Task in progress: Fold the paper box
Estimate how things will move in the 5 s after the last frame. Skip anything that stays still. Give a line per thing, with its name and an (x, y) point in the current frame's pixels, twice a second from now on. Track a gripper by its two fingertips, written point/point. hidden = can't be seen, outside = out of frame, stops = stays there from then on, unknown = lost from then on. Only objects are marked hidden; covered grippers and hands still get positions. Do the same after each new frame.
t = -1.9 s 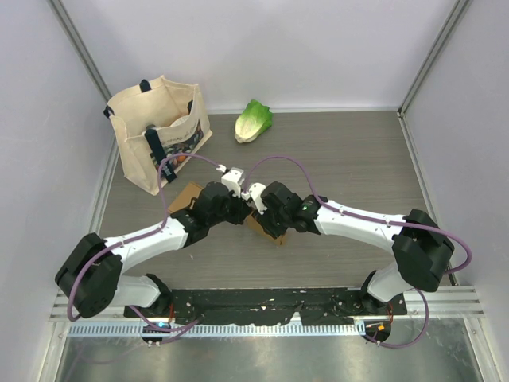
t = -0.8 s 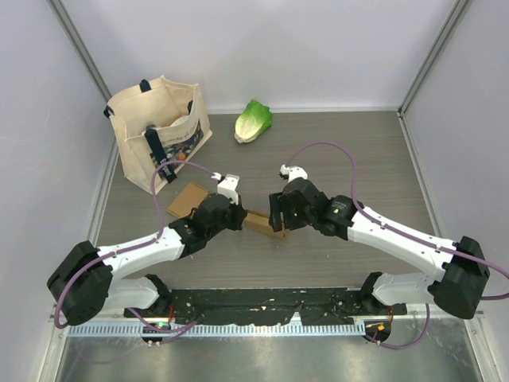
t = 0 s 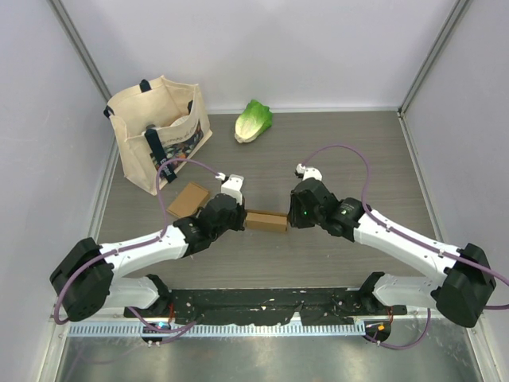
robot's left gripper: (246, 213)/(246, 213) (246, 213)/(247, 213) (247, 213)/(247, 213) (247, 213)/(248, 213) (240, 211)/(253, 213) (238, 205)/(248, 202) (246, 215)/(256, 212) (249, 213)/(256, 212) (252, 210)/(257, 208) (258, 212)/(264, 210) (242, 203)/(253, 203)

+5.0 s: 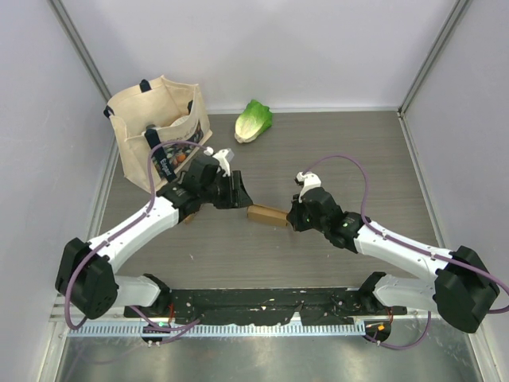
robot's left gripper: (240, 202)/(252, 202) (248, 206)/(258, 205) (252, 203)/(261, 201) (246, 207)/(253, 206) (248, 206)/(252, 206) (248, 206)/(252, 205) (247, 205)/(252, 205) (247, 206)/(252, 206) (246, 207)/(251, 207) (240, 219)/(248, 218) (237, 199)/(248, 193)
robot's right gripper: (288, 218)/(288, 218) (288, 218)/(289, 218) (289, 219)/(289, 219) (288, 219)/(288, 219) (285, 219)/(289, 218) (284, 205)/(296, 213) (280, 213)/(288, 220) (281, 208)/(290, 220) stops

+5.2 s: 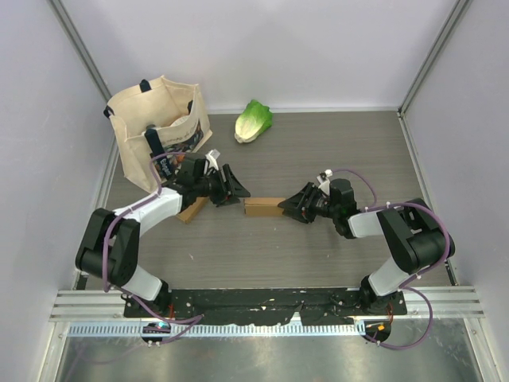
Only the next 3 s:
brown cardboard box: (265, 207) (267, 208) (269, 209) (269, 208) (252, 212) (220, 219) (214, 219)
robot's left gripper: (240, 200)/(249, 194) (244, 205)/(245, 204) (222, 217)/(240, 211) (247, 222)/(259, 217) (245, 224)/(255, 219) (215, 240)/(227, 233) (203, 240)/(221, 229)
robot's right gripper: (280, 206)/(284, 212) (280, 207)/(284, 213) (292, 217)/(305, 224) (289, 214)/(304, 217) (263, 200)/(273, 199) (226, 210)/(234, 206) (221, 212)/(234, 206)

